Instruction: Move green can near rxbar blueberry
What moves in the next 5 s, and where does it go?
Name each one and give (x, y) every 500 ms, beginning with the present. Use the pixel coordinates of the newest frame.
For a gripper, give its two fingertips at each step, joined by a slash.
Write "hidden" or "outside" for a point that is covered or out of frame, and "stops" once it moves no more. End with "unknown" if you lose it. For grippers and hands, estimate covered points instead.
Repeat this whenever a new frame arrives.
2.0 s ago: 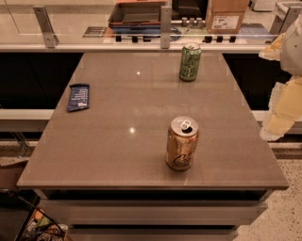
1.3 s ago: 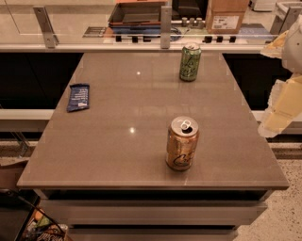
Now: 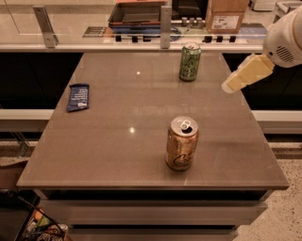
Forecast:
green soda can: (190, 62) (190, 62) (190, 62) (190, 62) (190, 62) (190, 62) (190, 62) (188, 63) (185, 63) stops
robot gripper with yellow fingers: (226, 88)/(268, 29) (214, 79)/(251, 28) (202, 73)/(237, 31) (197, 73)/(231, 34) (190, 71)/(222, 37) (181, 66)/(209, 40) (173, 63)/(197, 43) (174, 60)/(193, 45) (175, 58)/(188, 47) (174, 58)/(185, 48) (173, 58)/(184, 48)

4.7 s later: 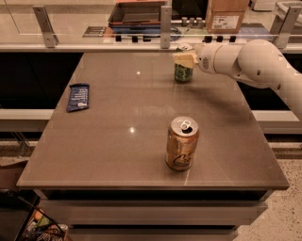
green soda can: (184, 63) (183, 63) (174, 59) (161, 54) (149, 53) (137, 58) (125, 64) (115, 69) (106, 75) (103, 78) (102, 81)
robot gripper with yellow fingers: (174, 57)/(184, 48) (173, 58)/(183, 48) (164, 54)/(175, 44) (151, 50)/(163, 38) (138, 48)/(151, 36) (125, 54)/(138, 41) (113, 59)/(126, 46) (101, 65)/(115, 51) (92, 72)/(106, 56) (89, 76)/(103, 60) (89, 79)/(103, 63)

